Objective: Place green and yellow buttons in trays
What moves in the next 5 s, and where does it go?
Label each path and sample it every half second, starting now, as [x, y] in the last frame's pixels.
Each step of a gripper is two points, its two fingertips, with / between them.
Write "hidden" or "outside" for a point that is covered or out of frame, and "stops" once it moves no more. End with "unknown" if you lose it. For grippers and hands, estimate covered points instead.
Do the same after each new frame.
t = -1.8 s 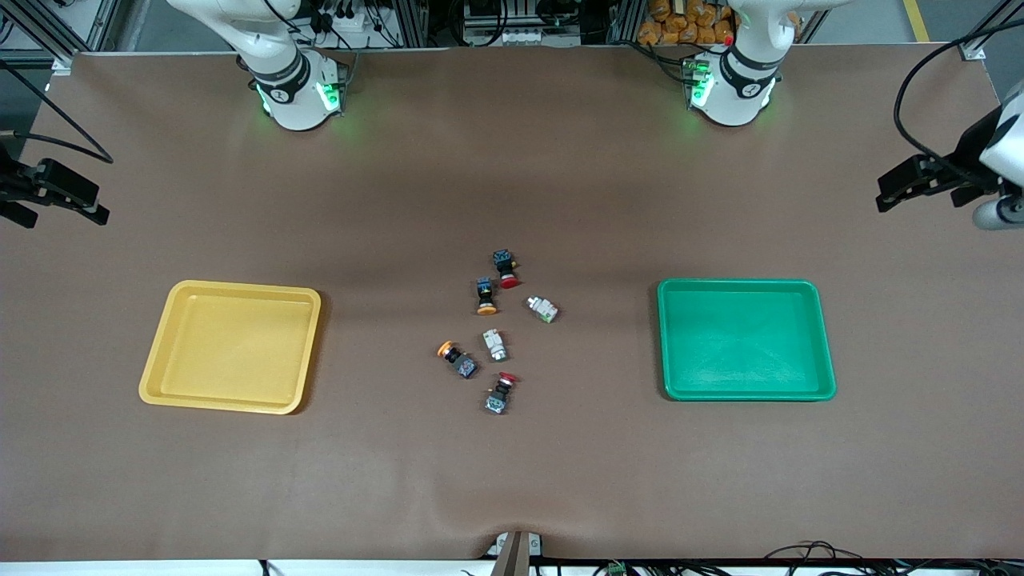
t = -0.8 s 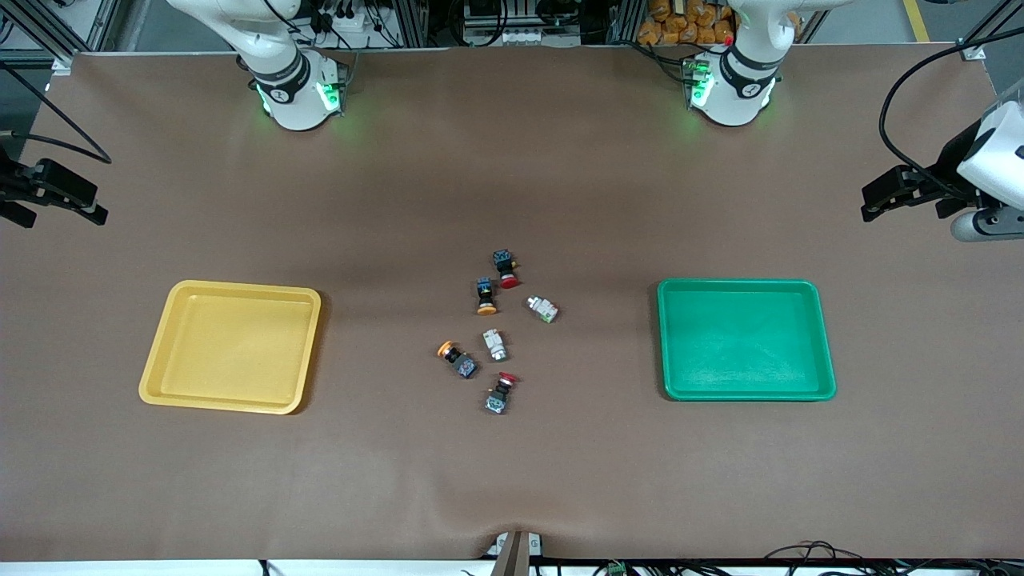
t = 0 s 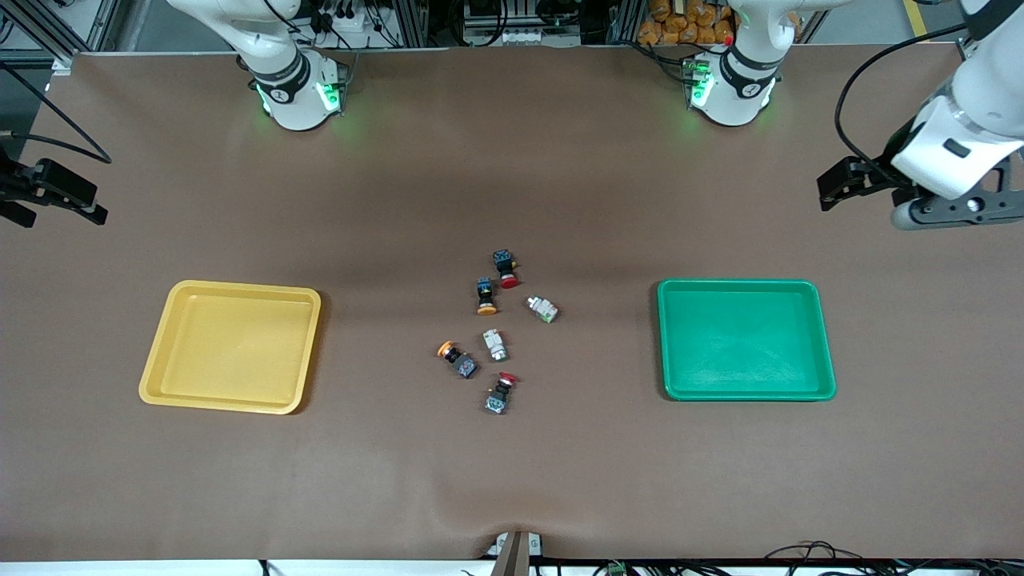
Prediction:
robot's left gripper: [824, 208]/[890, 203] [770, 214]/[831, 204] [689, 254]/[740, 235] [580, 305]/[628, 286] [504, 340]/[548, 330] [480, 335]/[523, 328] [478, 343]/[519, 336] [483, 342]/[518, 336] [491, 342]/[510, 339] [511, 358]/[526, 354] [622, 377]/[638, 372]
robot's right gripper: [37, 222]/[103, 219] [36, 222]/[102, 219] [35, 222]/[101, 219] [35, 222]/[101, 220] [33, 229]/[98, 227] [35, 260]/[101, 258] [113, 298]/[174, 291] [206, 338]/[263, 324] [299, 347]/[351, 333] [347, 339]/[395, 336] [397, 306]/[443, 306]

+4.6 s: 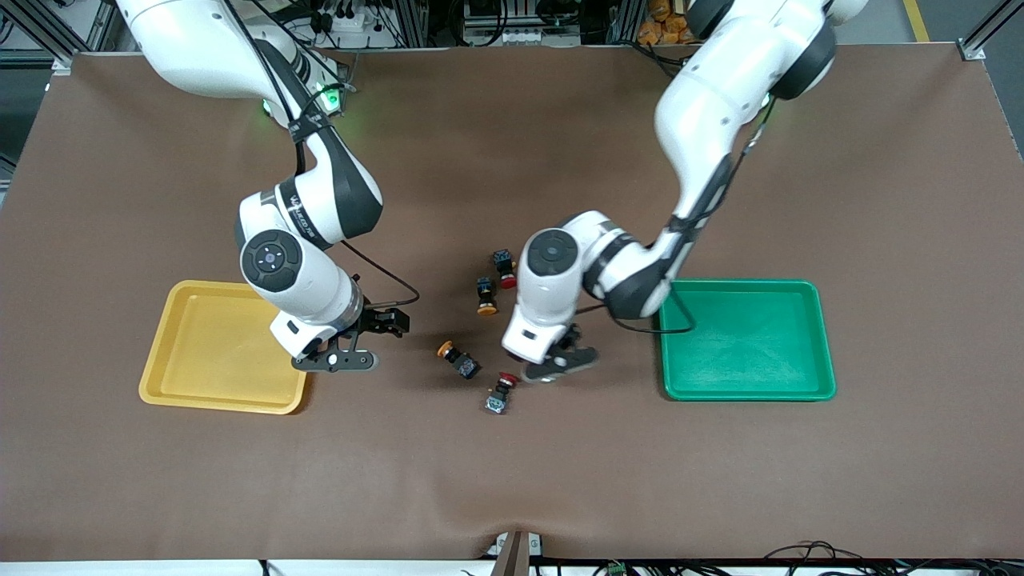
white and green button: hidden [542, 309] [542, 309] [542, 309] [542, 309] [542, 309] [542, 309] [542, 309] [542, 309] [542, 309] [556, 328]
yellow-capped black button: [486, 296] [486, 296] [486, 296] hidden hidden [464, 301] [344, 326] [211, 368] [237, 374] stops
robot's left gripper: [528, 362]/[544, 358] [644, 377]/[660, 372] [707, 354]/[722, 348] [715, 347]/[747, 335] [695, 350]/[740, 337] [654, 341]/[695, 321] [575, 328]/[611, 305] [543, 320]/[575, 295] [537, 330]/[562, 304] [536, 324]/[554, 306] [551, 338]/[560, 328]
robot's right gripper: [350, 334]/[397, 333] [411, 301]/[457, 300] [452, 309]/[493, 307] [468, 299]/[508, 301] [478, 302]/[497, 303] [461, 307]/[475, 308] [338, 331]/[355, 332] [207, 360]/[226, 357] [211, 374]/[258, 361] [327, 363]/[373, 336] [415, 376]/[452, 348]

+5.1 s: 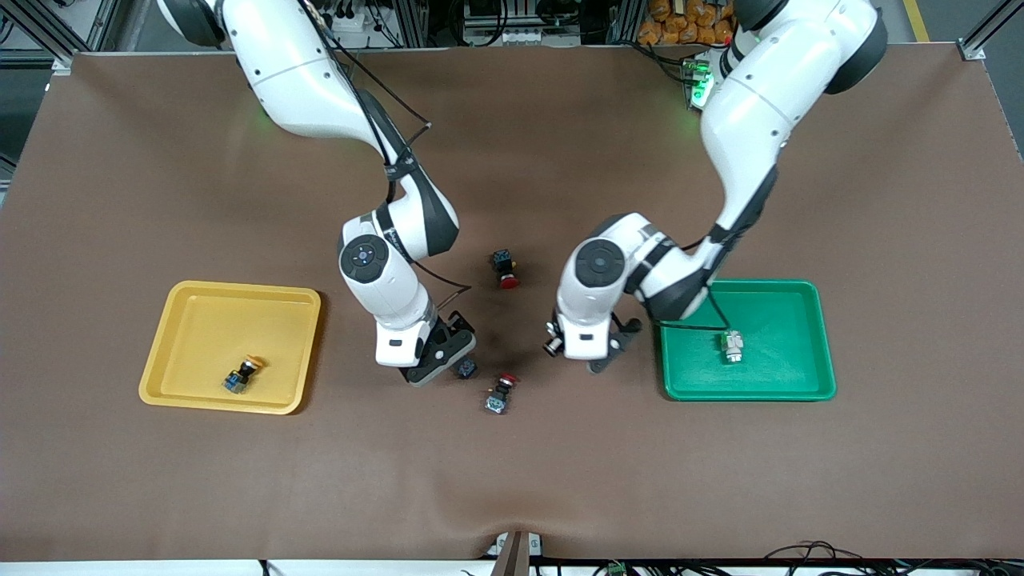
white and green button: [560, 333] [630, 352] [686, 350] hidden [771, 349] stops
yellow-capped black button: [458, 358] [458, 359] [458, 362] [425, 370] [328, 372] [239, 337] [168, 306] [152, 321] [210, 346] stops
robot's left gripper: [562, 348]/[572, 337] [633, 371]/[644, 361] [687, 370]/[699, 360] [751, 366]/[765, 357] [770, 361]/[784, 354] [797, 377]/[839, 361] [834, 364]/[892, 349] [846, 340]/[908, 323] [871, 289]/[936, 274] [908, 219]/[977, 207] [894, 212]/[965, 207]
robot's right gripper: [427, 377]/[464, 349] [442, 379]/[477, 353] [456, 378]/[477, 362] [435, 392]/[452, 381] [320, 391]/[341, 382] [222, 364]/[242, 359] [180, 323]/[197, 319] [157, 340]/[176, 337] [174, 345]/[207, 351] [114, 303]/[161, 307] [78, 207]/[133, 212]

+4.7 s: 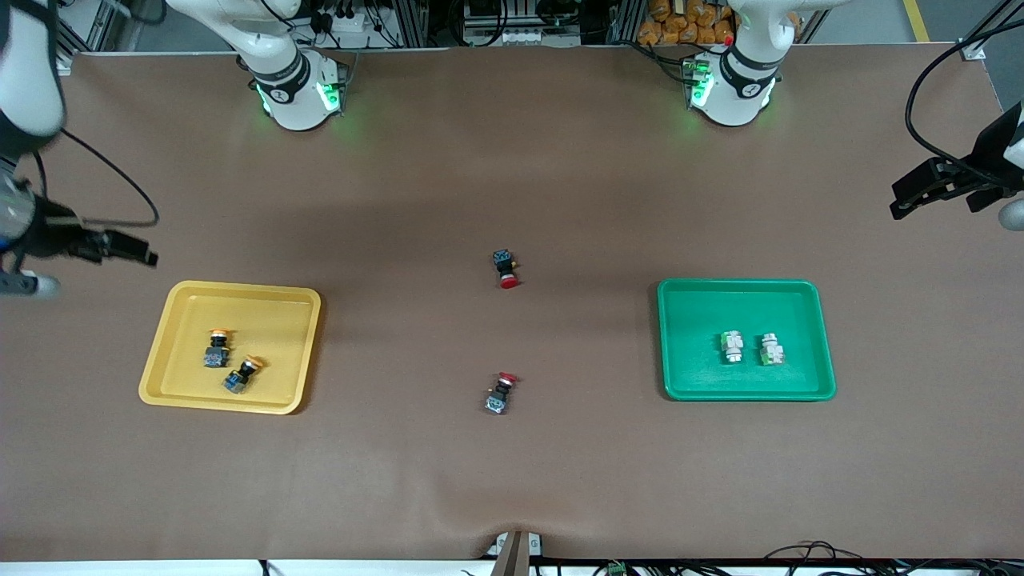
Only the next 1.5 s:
robot's left gripper: [896, 216]/[966, 208] [892, 210]/[963, 205] [884, 203]/[956, 200] [884, 194]/[956, 190]
robot's right gripper: [103, 257]/[154, 260] [48, 175]/[109, 178] [45, 165]/[107, 169] [58, 175]/[118, 179]

